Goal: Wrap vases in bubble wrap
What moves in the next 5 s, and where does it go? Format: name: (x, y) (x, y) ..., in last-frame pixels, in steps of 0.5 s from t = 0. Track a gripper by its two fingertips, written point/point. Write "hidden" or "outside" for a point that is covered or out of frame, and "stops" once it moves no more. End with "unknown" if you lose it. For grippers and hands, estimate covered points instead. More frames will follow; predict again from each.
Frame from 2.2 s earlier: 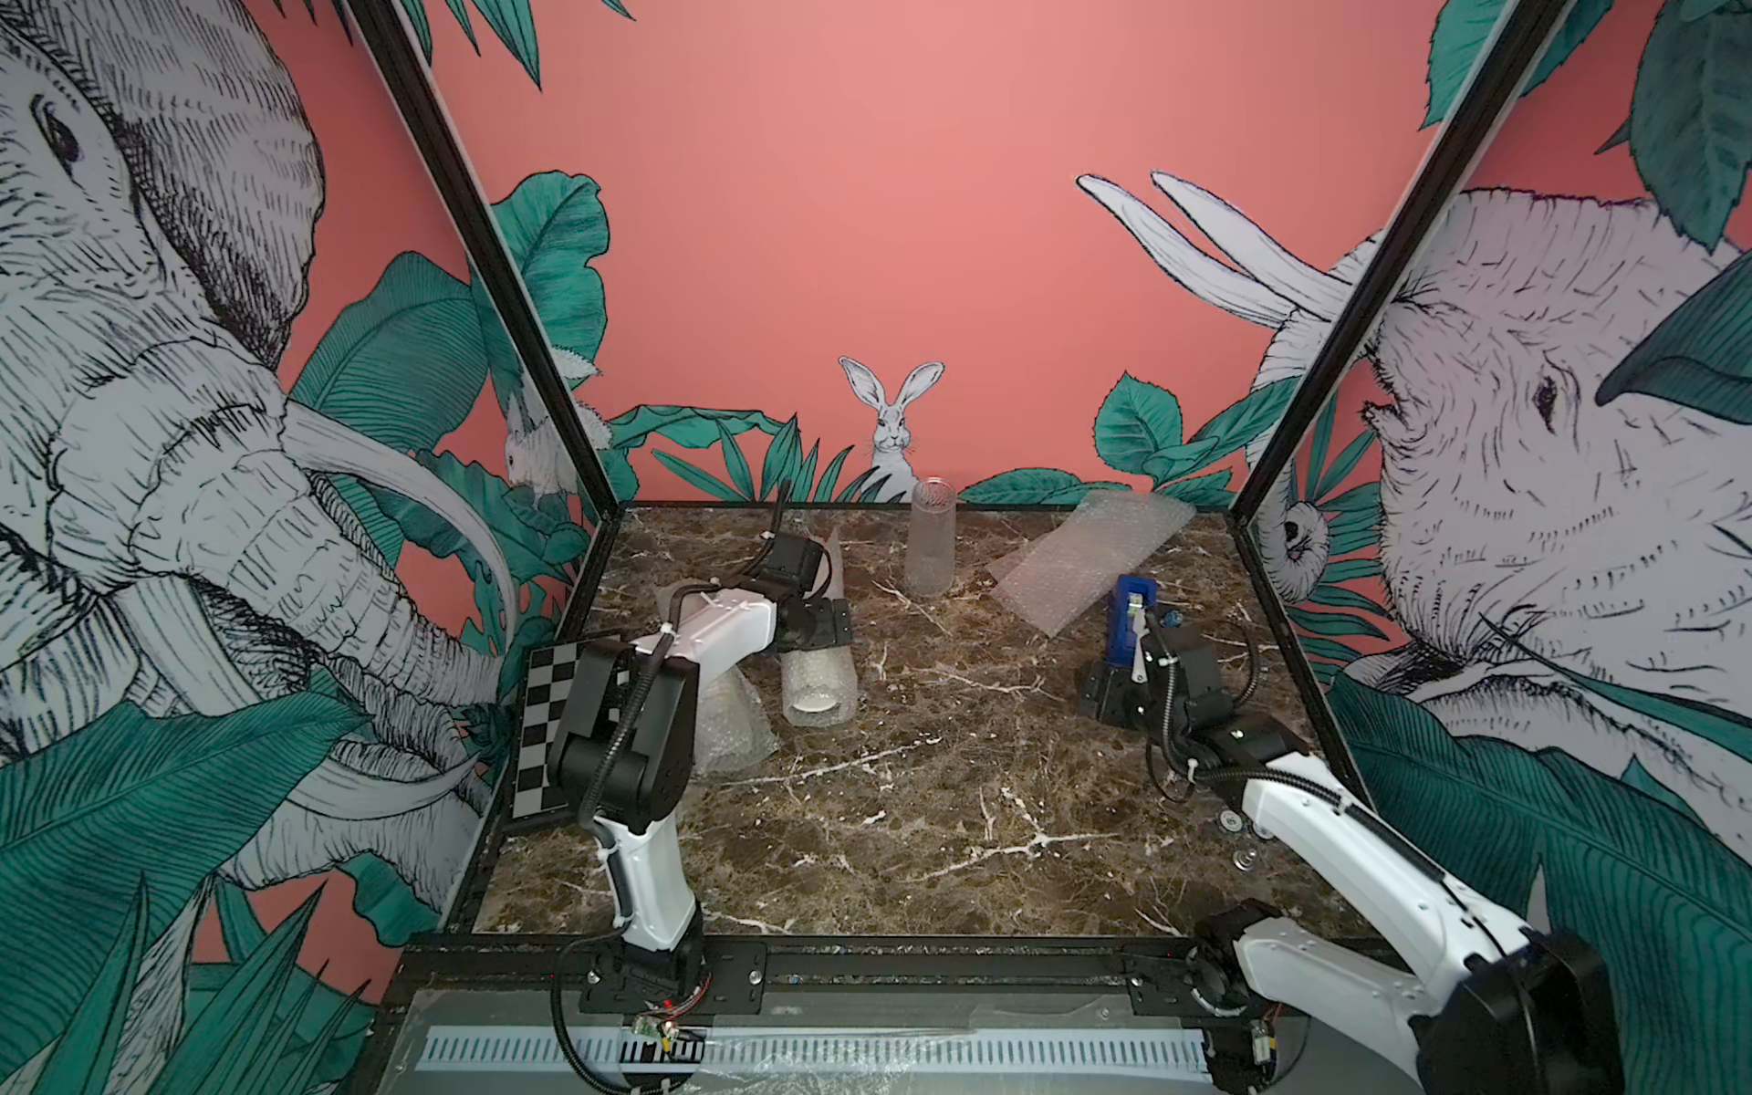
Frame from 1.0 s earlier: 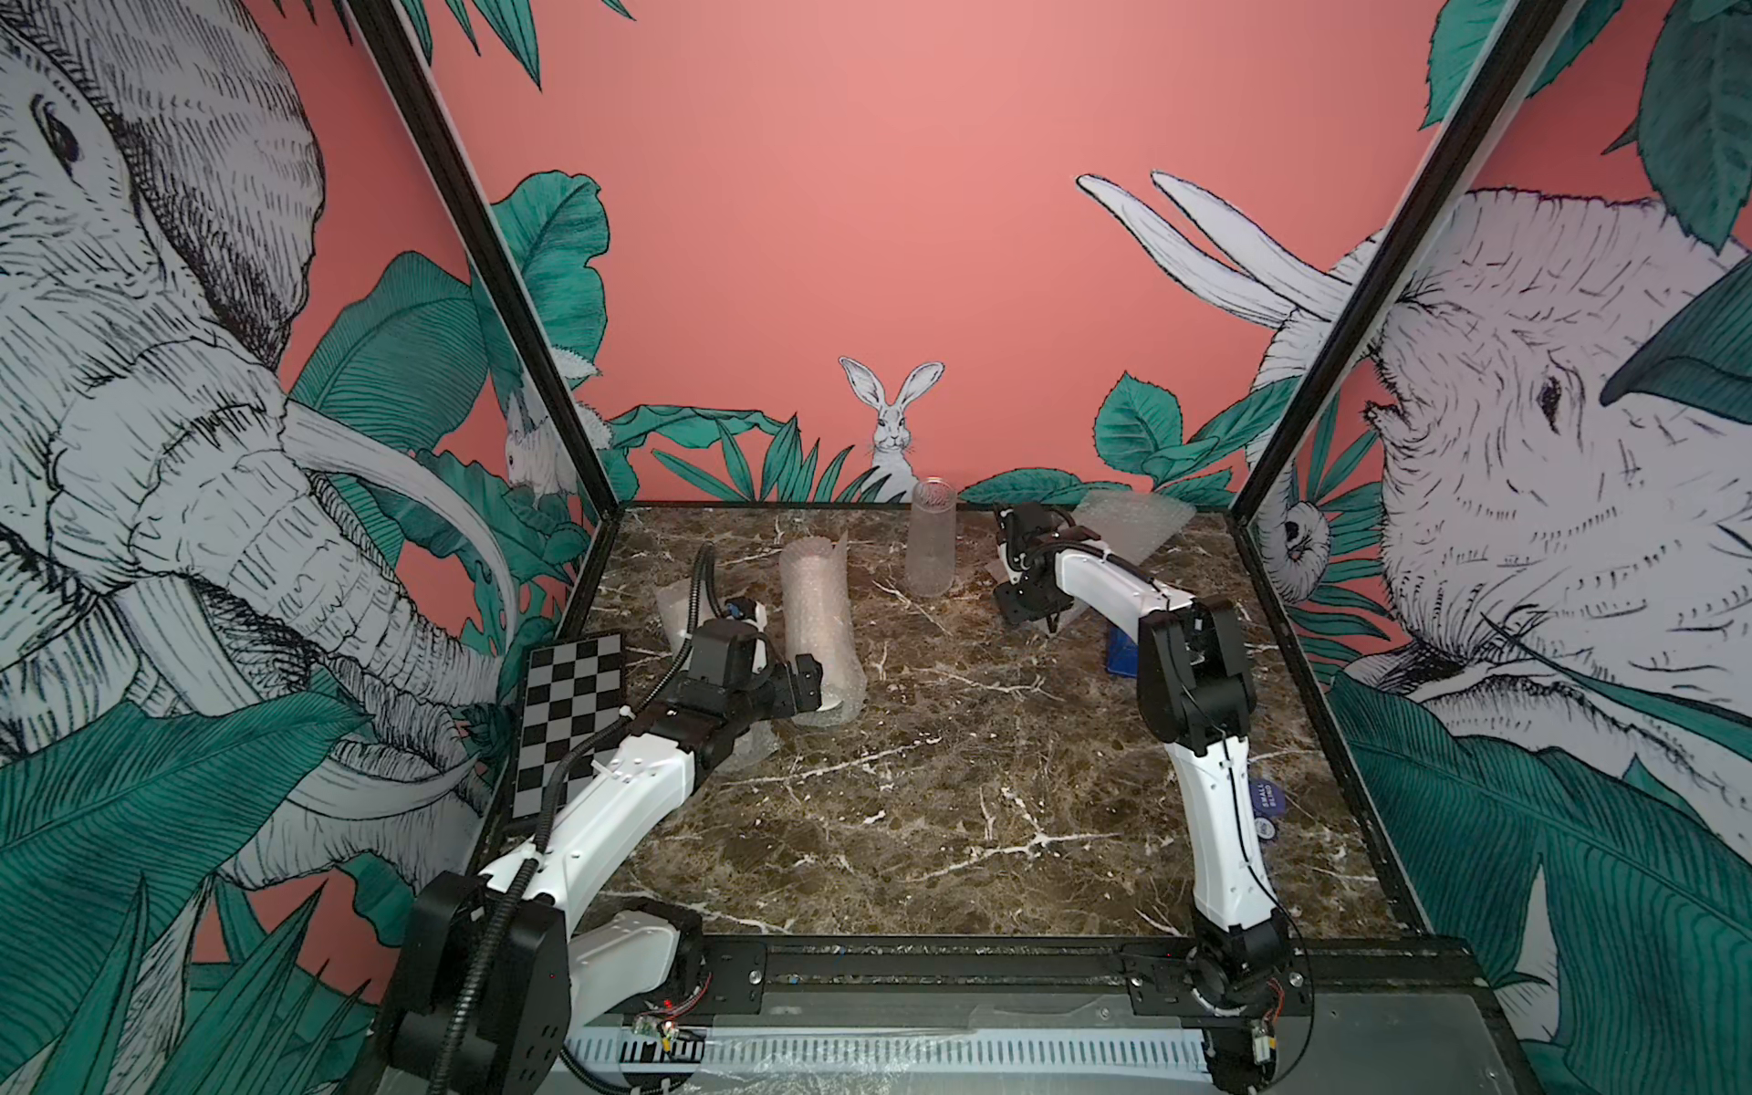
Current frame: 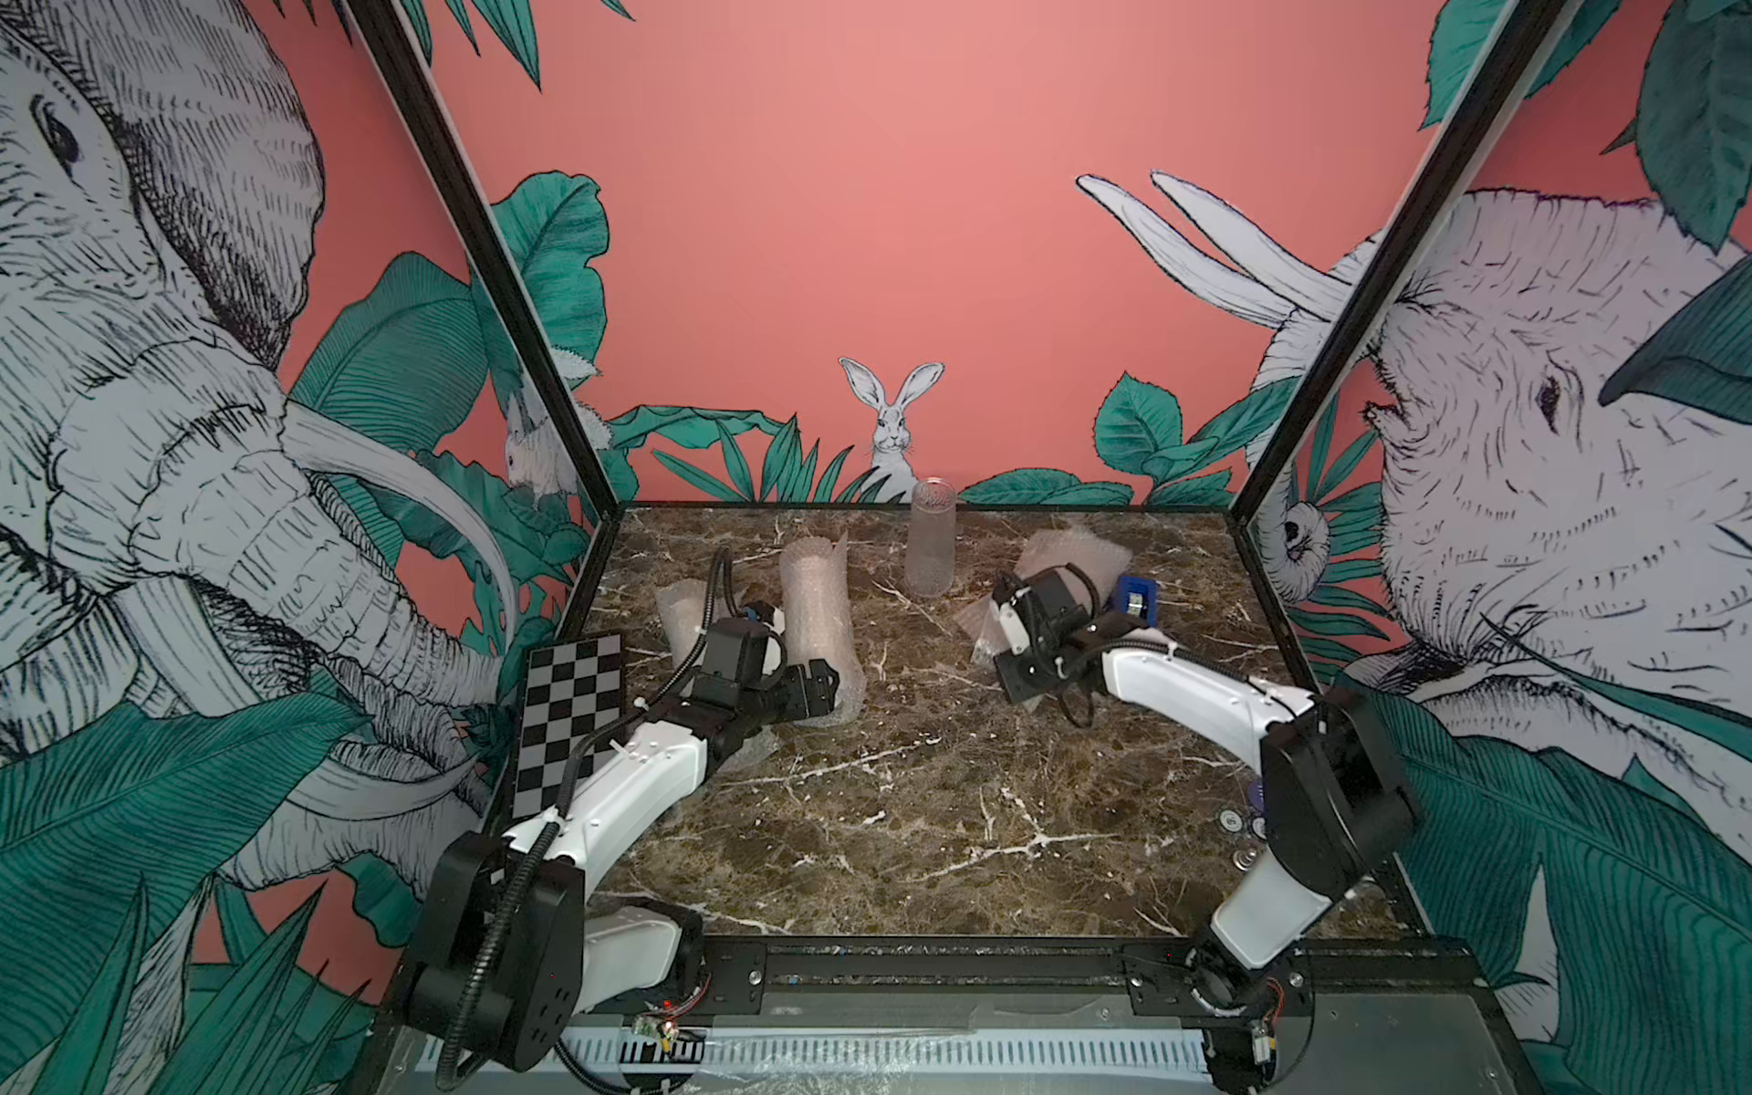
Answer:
bubble wrap sheet: (1043, 597) (1025, 670) (1019, 687) (1018, 687) (1027, 687) (1016, 695) (980, 734) (1021, 761) (1026, 761) (996, 764) (982, 746)
left gripper: (835, 704)/(835, 676) (867, 717)/(867, 688) (869, 724)/(869, 696) (868, 725)/(868, 698) (868, 725)/(868, 698) (870, 725)/(871, 698) (903, 728)/(908, 700) (1010, 753)/(1024, 725) (1032, 761)/(1043, 731) (980, 775)/(988, 739) (963, 753)/(967, 717)
right gripper: (1010, 695)/(999, 665) (1012, 768)/(999, 736) (971, 713)/(962, 689) (956, 689)/(946, 667) (960, 694)/(949, 672) (964, 708)/(953, 683) (990, 744)/(983, 706) (1065, 780)/(1068, 747) (1095, 791)/(1106, 758) (1081, 786)/(1090, 753) (1057, 738)/(1062, 702)

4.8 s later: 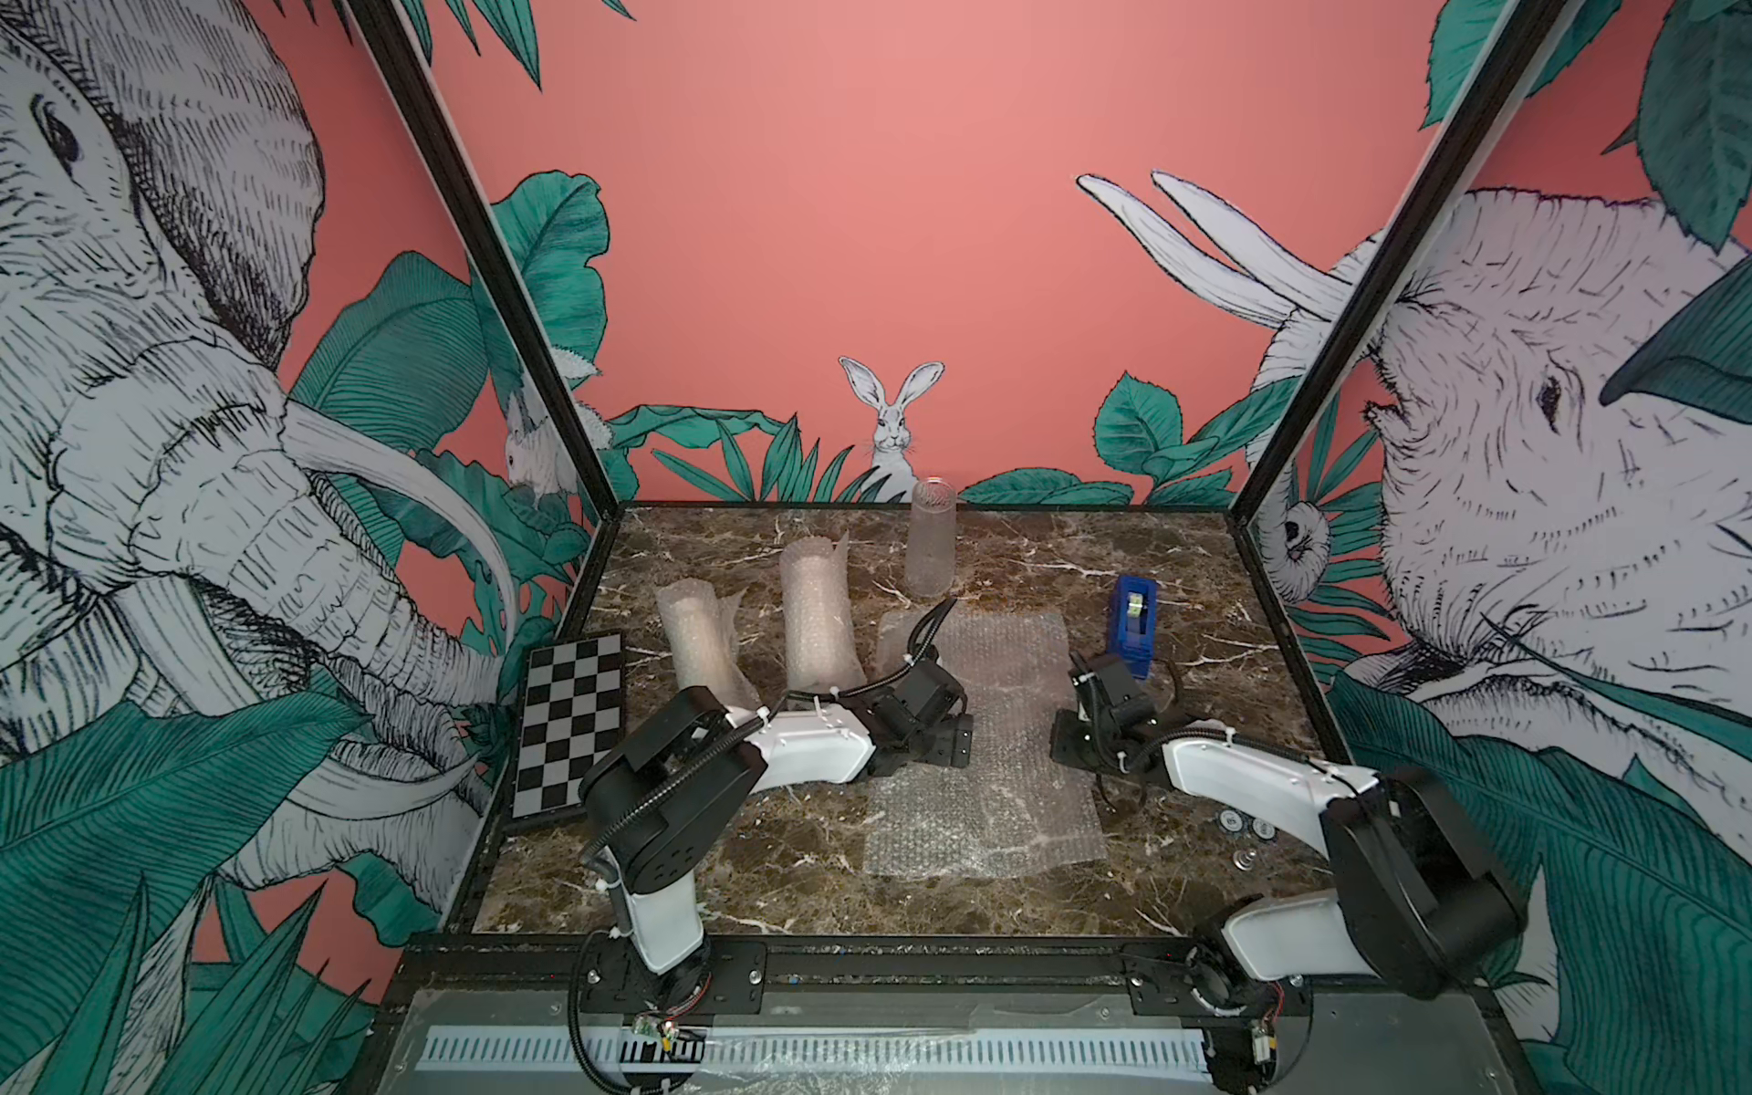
clear glass vase: (931, 537) (931, 537) (931, 537) (929, 535) (926, 533) (924, 529) (950, 539) (1010, 572) (1058, 651) (1077, 730) (1068, 766)
left gripper: (966, 764)/(972, 728) (958, 736)/(961, 701) (838, 684)/(835, 632) (826, 703)/(825, 655) (820, 714)/(820, 668) (822, 714)/(822, 669) (848, 718)/(850, 674) (907, 725)/(916, 683) (939, 715)/(947, 677) (949, 690)/(955, 655) (951, 665)/(957, 628)
right gripper: (1051, 756)/(1057, 720) (1065, 712)/(1070, 676) (1007, 654)/(999, 616) (961, 606)/(944, 570) (930, 577)/(908, 539) (925, 573)/(903, 532) (948, 587)/(926, 545) (1006, 631)/(984, 586) (1055, 707)/(1031, 660) (1070, 774)/(1041, 729) (1051, 802)/(1017, 758)

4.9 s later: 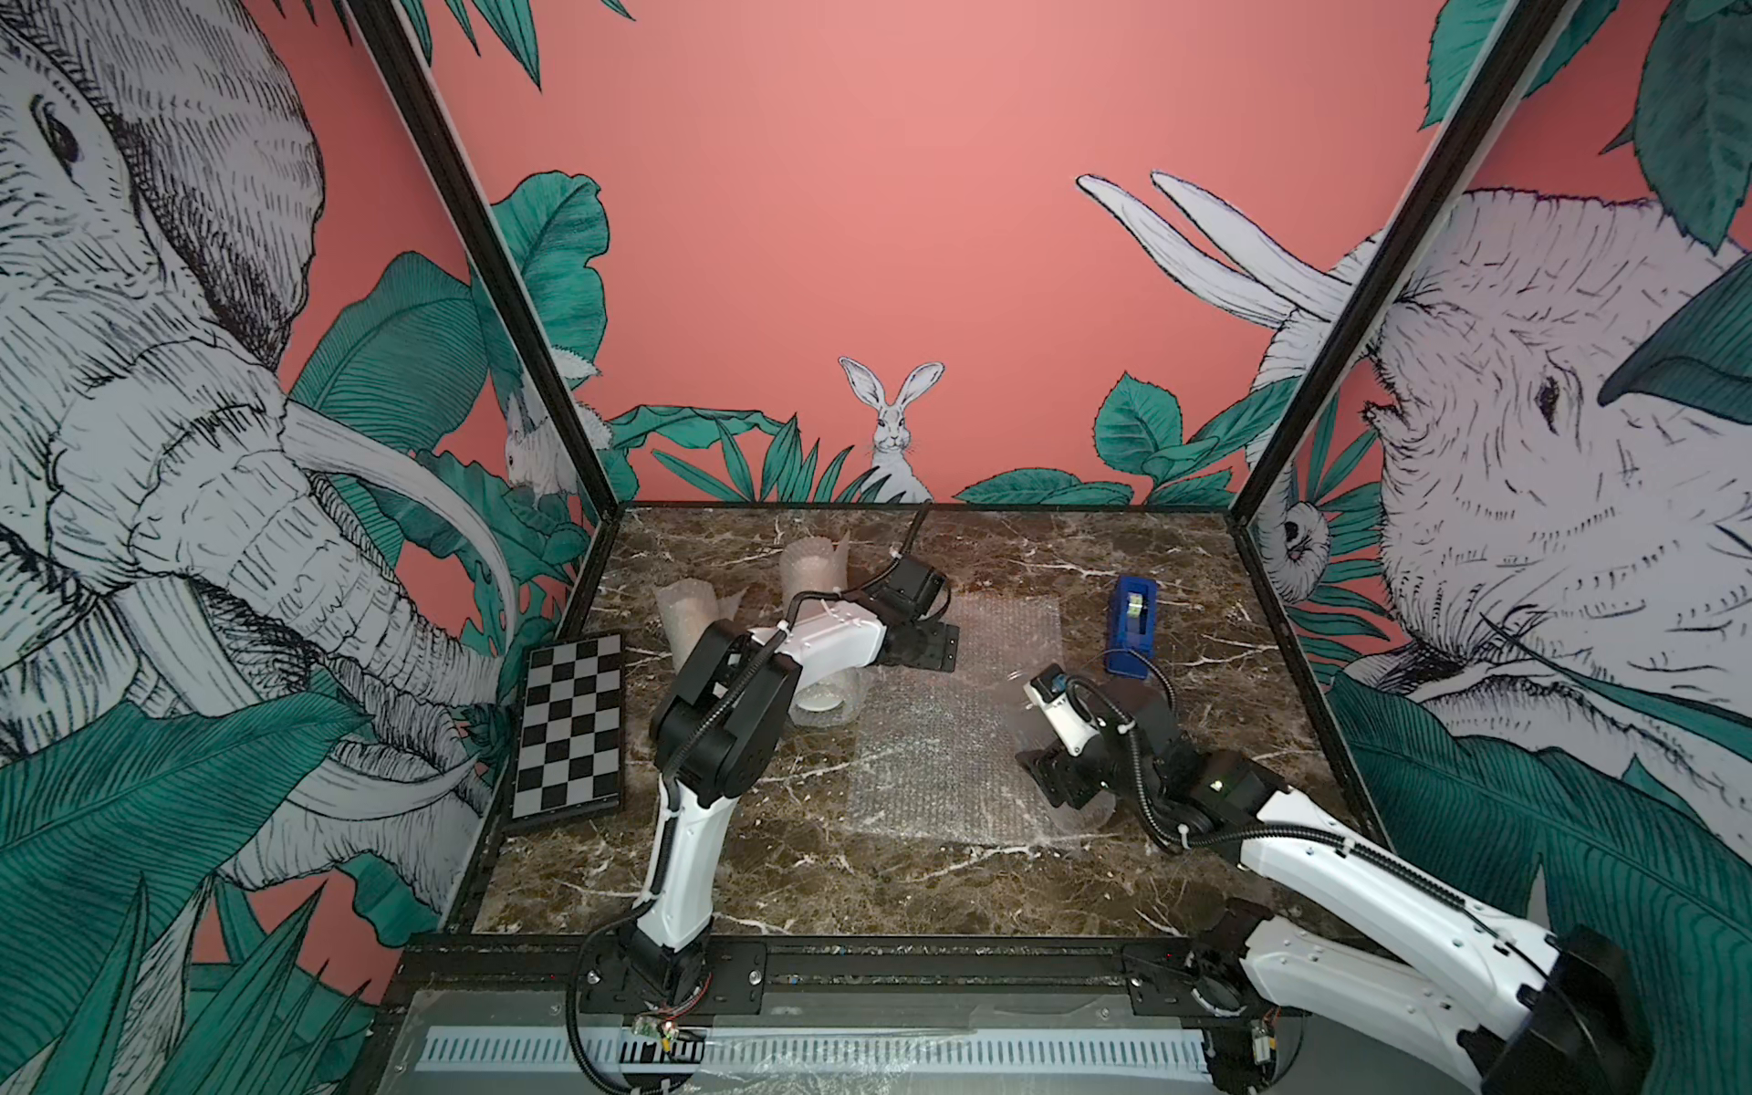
clear glass vase: (1073, 766) (1023, 762) (982, 762) stops
left gripper: (953, 668)/(958, 632) (881, 689)/(883, 647) (830, 714)/(828, 671) (829, 730)/(828, 686) (833, 746)/(835, 702) (840, 758)/(843, 715) (847, 764)/(852, 723) (851, 764)/(854, 723) (892, 758)/(901, 717) stops
right gripper: (1057, 802)/(1024, 758) (1008, 802)/(979, 770) (927, 786)/(911, 759) (900, 790)/(889, 763) (918, 816)/(905, 789) (908, 841)/(898, 815) (885, 856)/(879, 831) (887, 838)/(879, 813) (892, 832)/(884, 805) (879, 851)/(871, 829) (865, 851)/(860, 829)

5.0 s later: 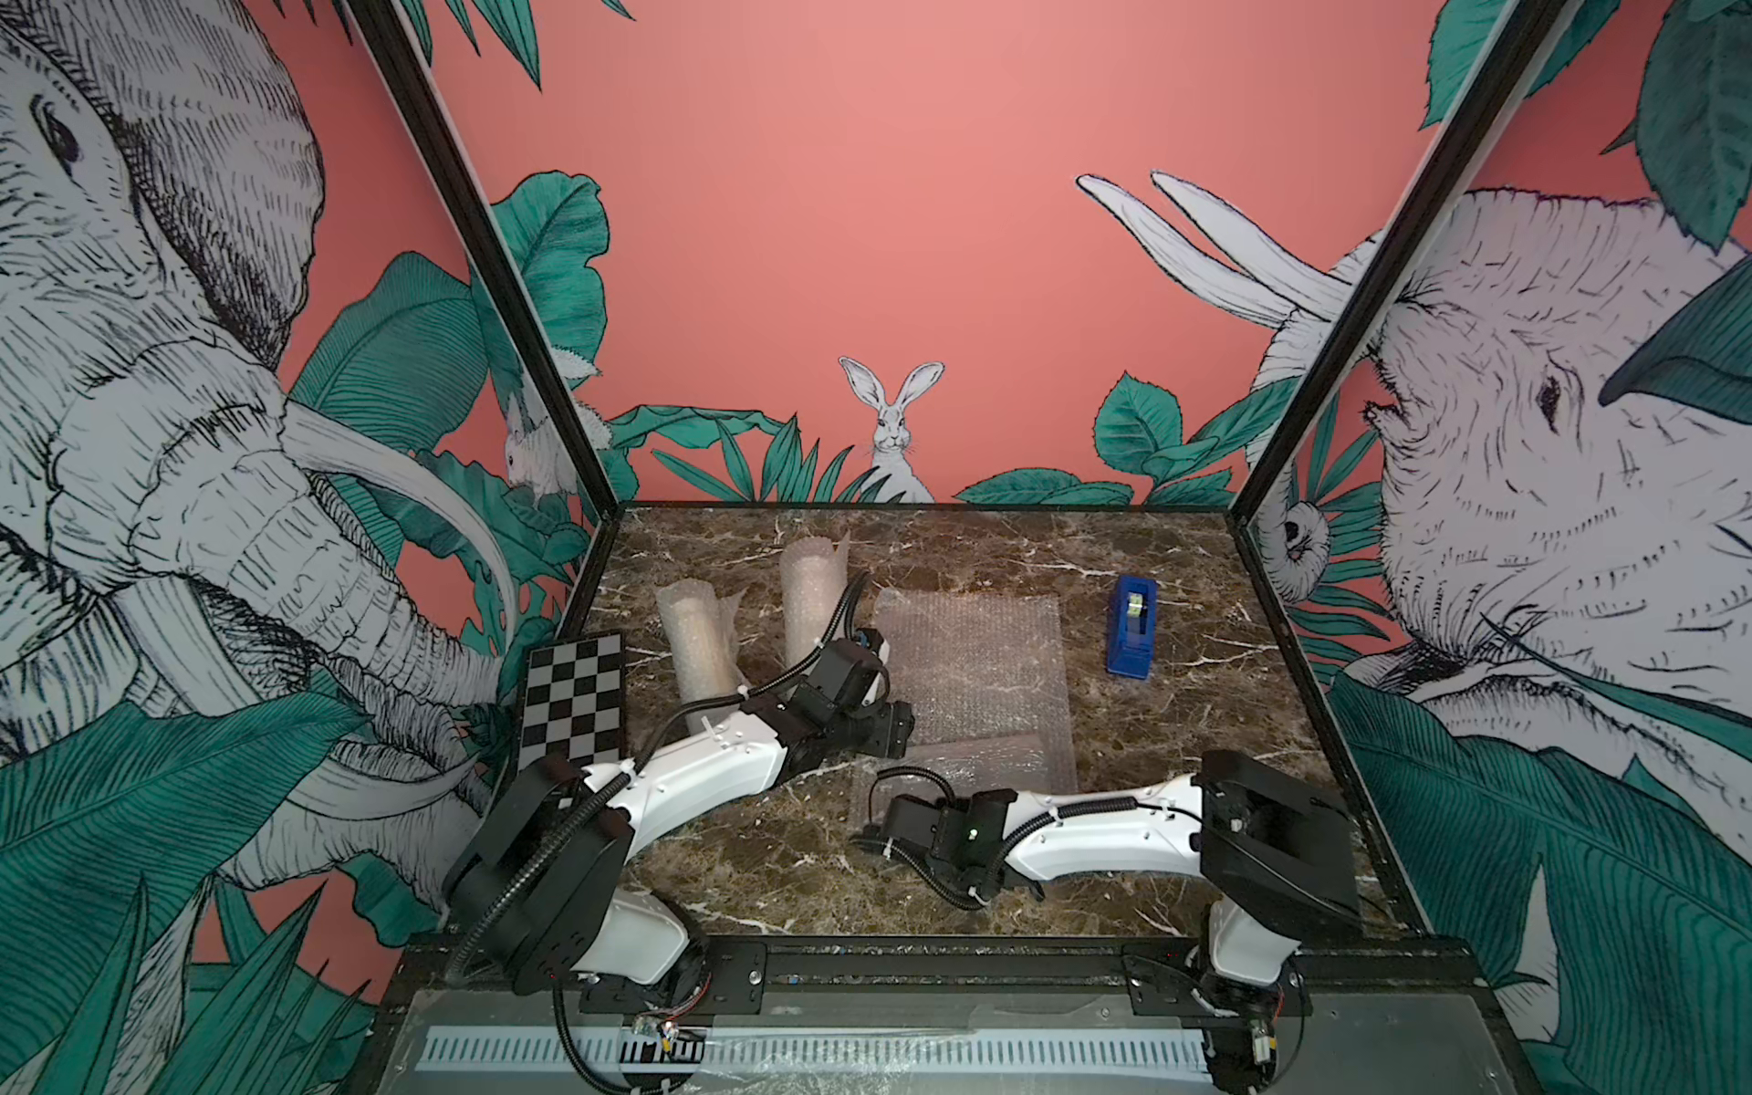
bubble wrap sheet: (964, 720) (964, 720) (964, 712) (963, 702) (958, 694) (957, 690) (956, 686) stops
clear glass vase: (972, 761) (972, 761) (972, 754) (971, 749) (966, 744) (964, 741) (962, 738) (961, 733) stops
right gripper: (865, 851)/(860, 829) (876, 838)/(871, 813) (885, 802)/(884, 777) (892, 774)/(894, 749) (905, 749)/(904, 724) (927, 757)/(918, 733) (949, 766)/(933, 741) (953, 763)/(934, 736) (950, 750)/(931, 724) (956, 738)/(936, 713) (968, 742)/(949, 718)

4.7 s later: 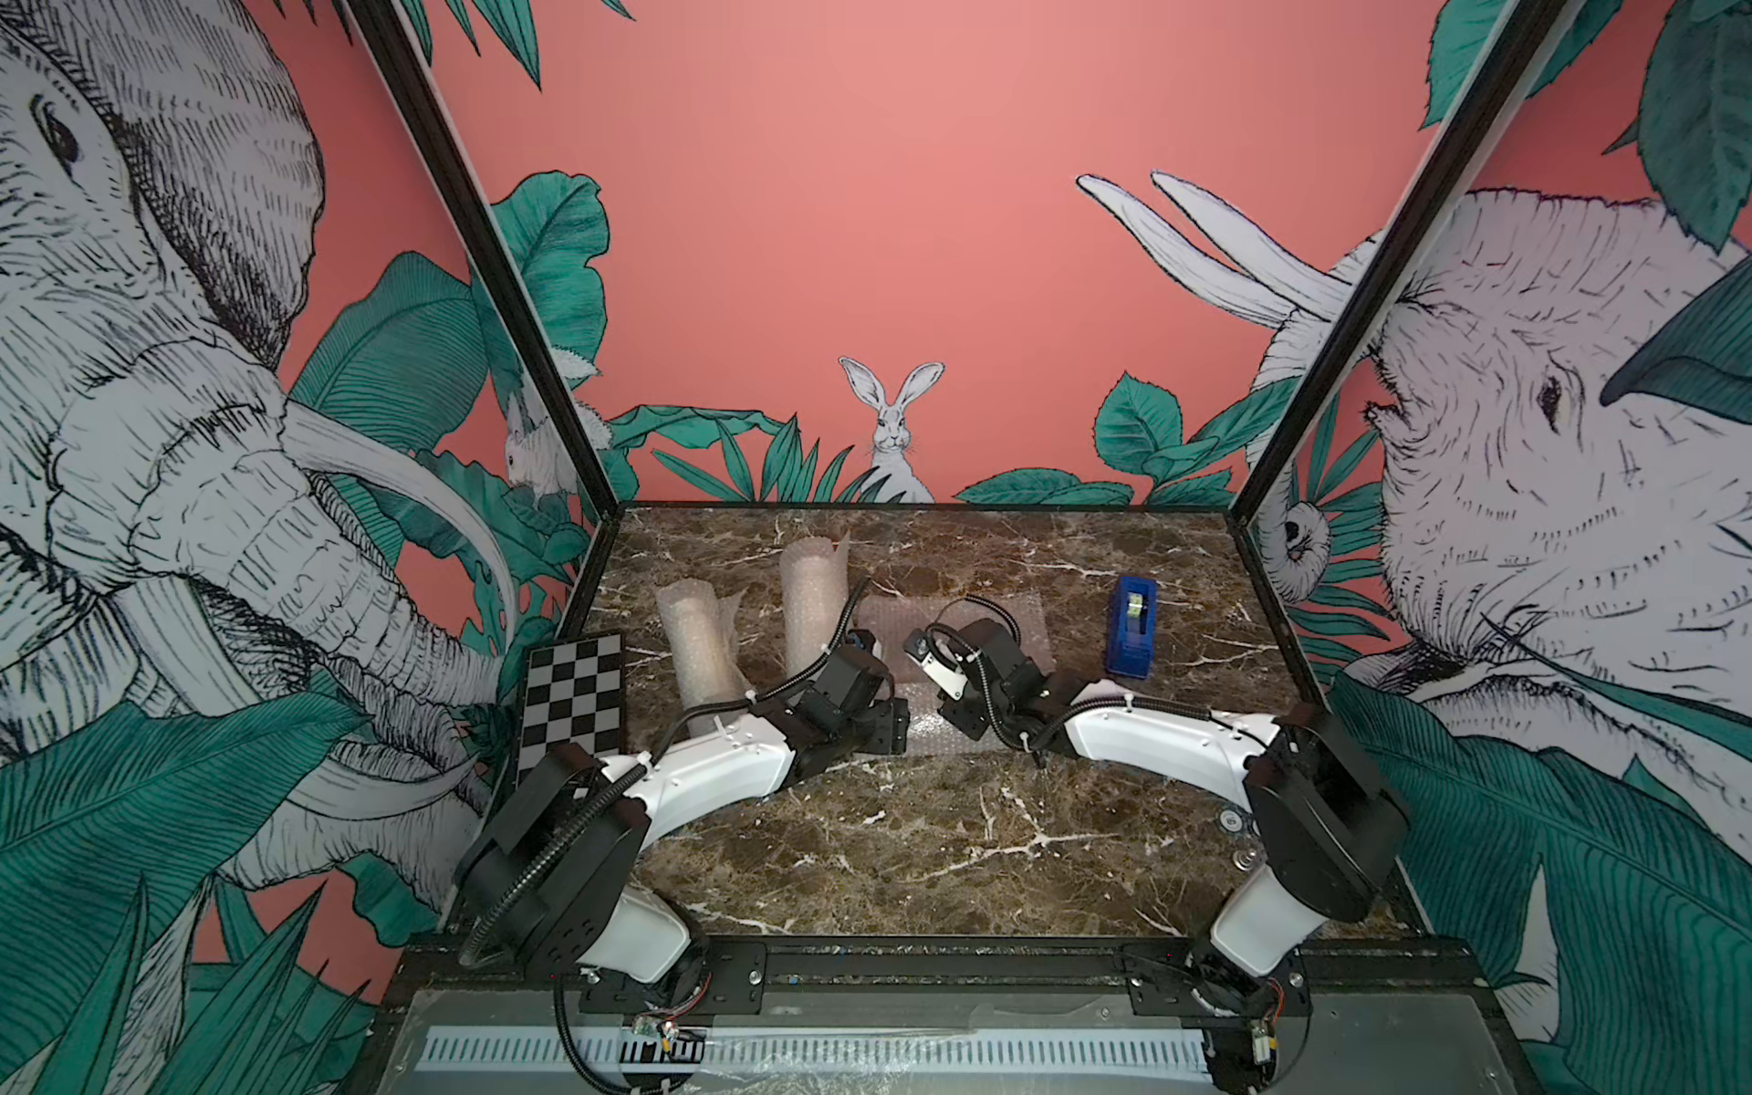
bubble wrap sheet: (955, 676) (955, 676) (955, 676) (958, 675) (963, 675) (972, 681) (976, 684) (975, 684) (977, 694) (988, 734) (994, 748)
clear glass vase: (961, 720) (961, 719) (961, 717) (964, 714) (967, 713) (970, 717) (972, 719) (972, 716) (973, 719) (981, 742) (981, 756)
right gripper: (961, 734)/(939, 709) (973, 747)/(956, 724) (986, 761)/(974, 739) (984, 751)/(973, 731) (979, 742)/(968, 722) (976, 754)/(965, 735) (972, 757)/(961, 736) (968, 747)/(957, 725) (966, 746)/(953, 723) (963, 760)/(941, 734) (948, 753)/(928, 724)

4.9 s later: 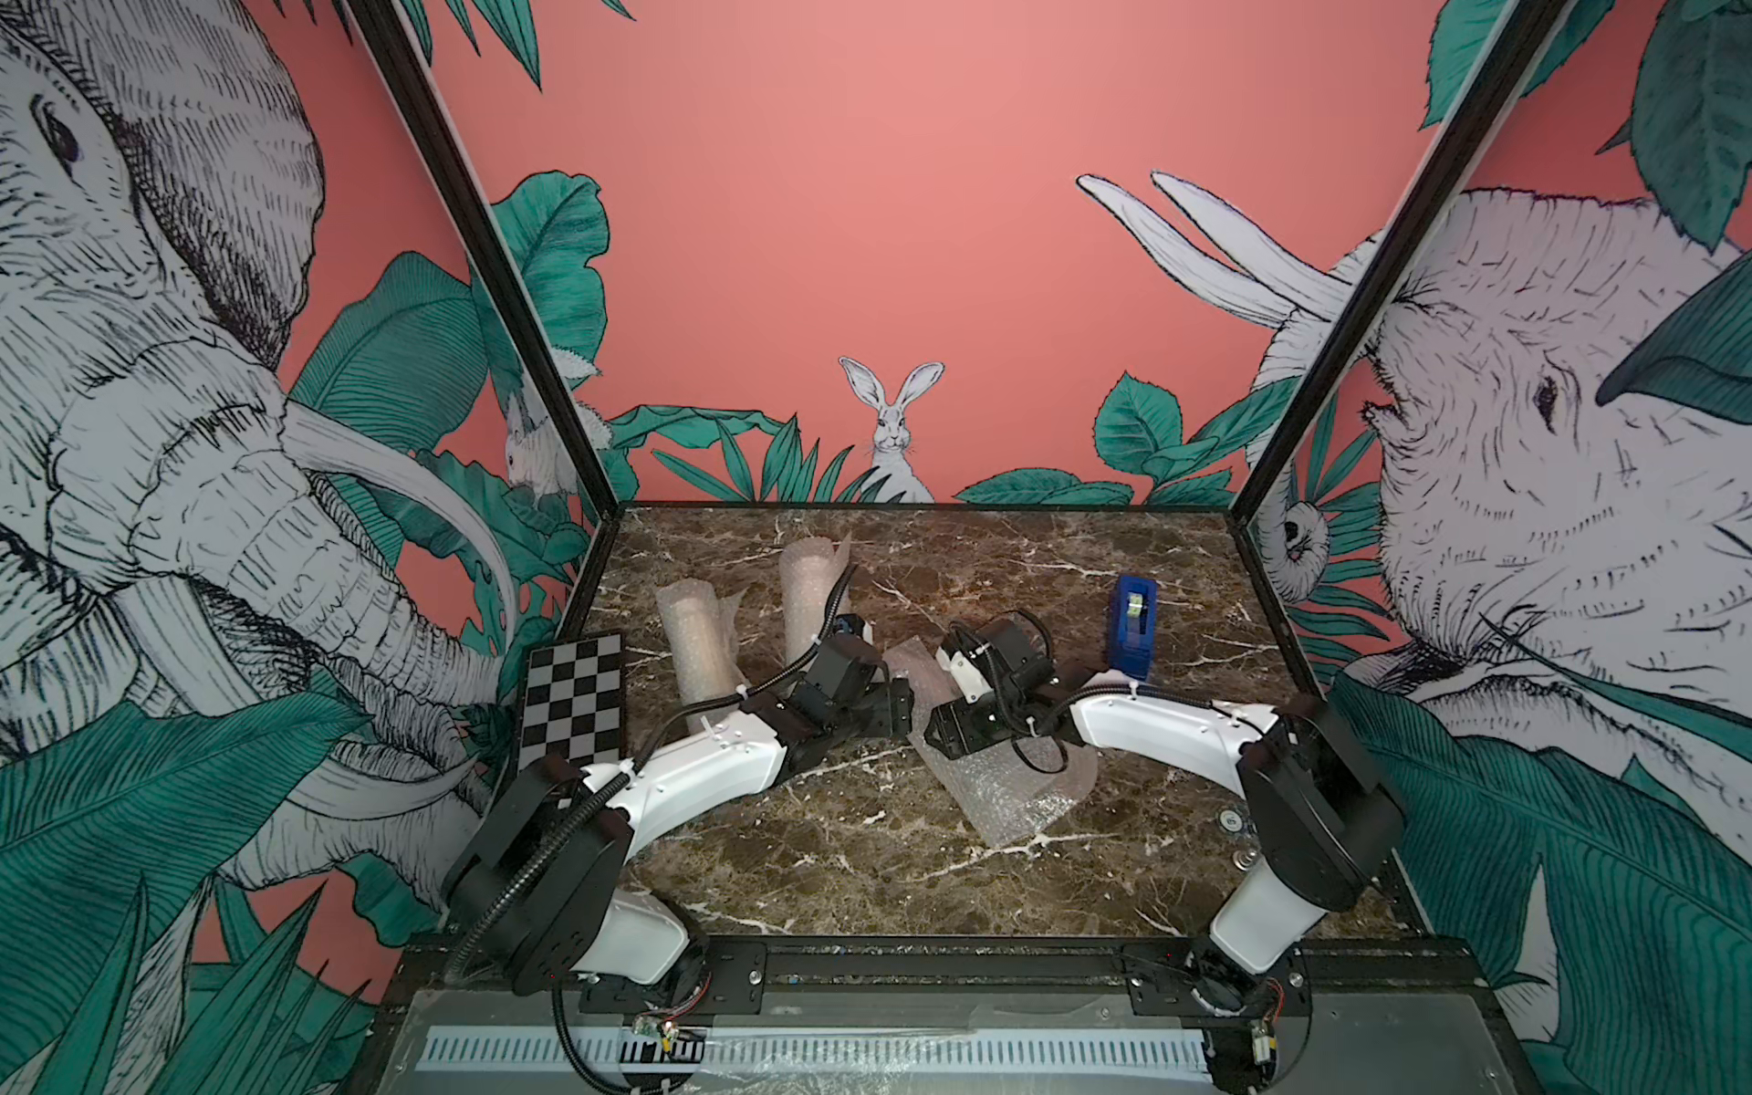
left gripper: (906, 728)/(912, 687) (916, 717)/(921, 677) (927, 705)/(930, 667) (939, 701)/(939, 662) (940, 701)/(942, 662) (942, 701)/(945, 662) (942, 699)/(945, 660) (938, 679)/(937, 638) (941, 679)/(940, 641) (949, 690)/(949, 654) (959, 693)/(959, 655)
right gripper: (947, 756)/(928, 725) (949, 743)/(930, 716) (952, 730)/(933, 707) (964, 731)/(942, 706) (955, 765)/(933, 735) (947, 799)/(925, 764) (940, 792)/(918, 757) (952, 772)/(932, 736) (966, 758)/(943, 723) (976, 751)/(948, 717) (991, 748)/(966, 714)

